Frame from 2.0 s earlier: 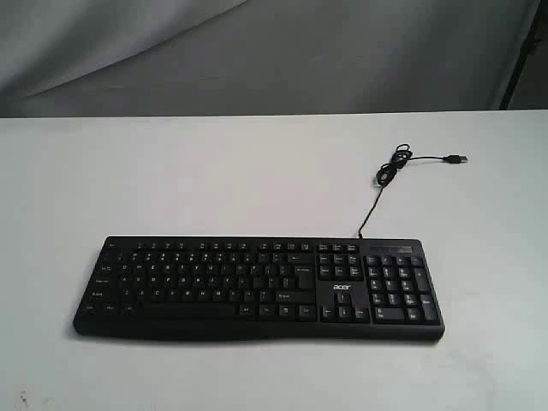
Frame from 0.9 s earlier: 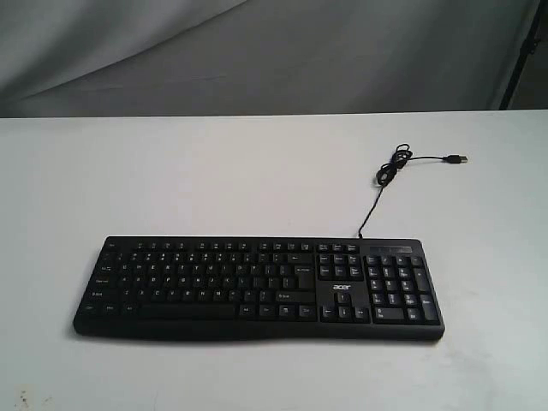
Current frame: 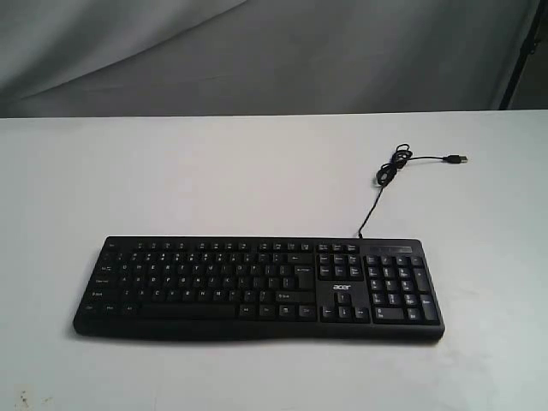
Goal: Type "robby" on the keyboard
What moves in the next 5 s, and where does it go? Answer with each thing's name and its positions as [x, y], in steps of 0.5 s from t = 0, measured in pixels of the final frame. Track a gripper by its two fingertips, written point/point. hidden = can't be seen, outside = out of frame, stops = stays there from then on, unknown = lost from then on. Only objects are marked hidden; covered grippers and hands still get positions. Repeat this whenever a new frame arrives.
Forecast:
robot's right gripper: outside outside outside [281, 117]/[281, 117] [190, 229]/[190, 229] [176, 248]/[176, 248] [152, 250]/[152, 250] [158, 253]/[158, 253] [156, 254]/[156, 254] stops

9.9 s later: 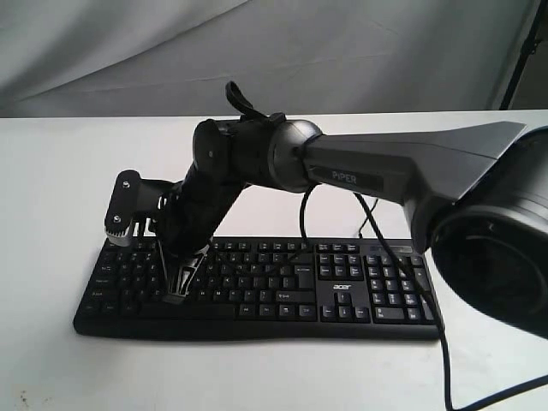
robot's right gripper: [161, 266]/[161, 266] [168, 252]/[168, 252] [221, 255]/[221, 255] [229, 258]/[229, 258] [230, 260]/[230, 260] [231, 261]/[231, 261] [232, 263]/[232, 263] [216, 254]/[216, 254] [180, 273]/[180, 273] [181, 285]/[181, 285] [177, 282]/[177, 282]

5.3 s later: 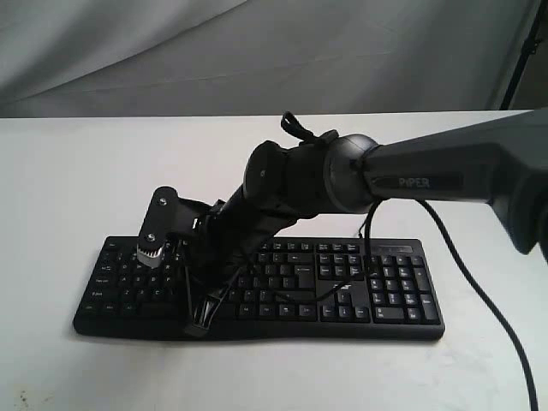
robot's right gripper: [178, 289]/[178, 289] [178, 291]/[178, 291] [177, 288]/[177, 288] [175, 283]/[175, 283] [177, 288]/[177, 288] [178, 292]/[178, 292] [175, 270]/[175, 270] [182, 262]/[182, 262] [185, 263]/[185, 263] [191, 254]/[191, 254] [189, 259]/[189, 259]

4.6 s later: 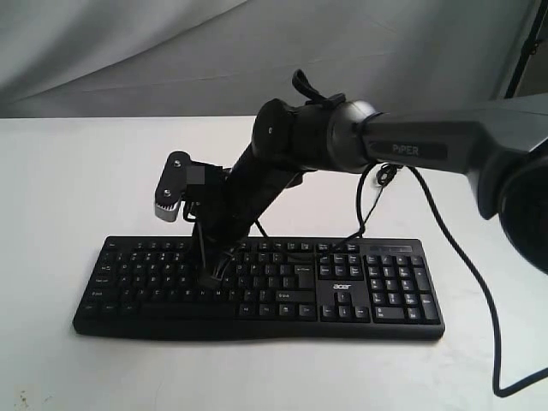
robot's right gripper: [190, 255]/[190, 255] [189, 260]/[189, 260] [186, 262]/[186, 262] [186, 262]/[186, 262] [186, 262]/[186, 262] [186, 263]/[186, 263] [185, 253]/[185, 253] [166, 165]/[166, 165] [272, 183]/[272, 183] [285, 178]/[285, 178] outside

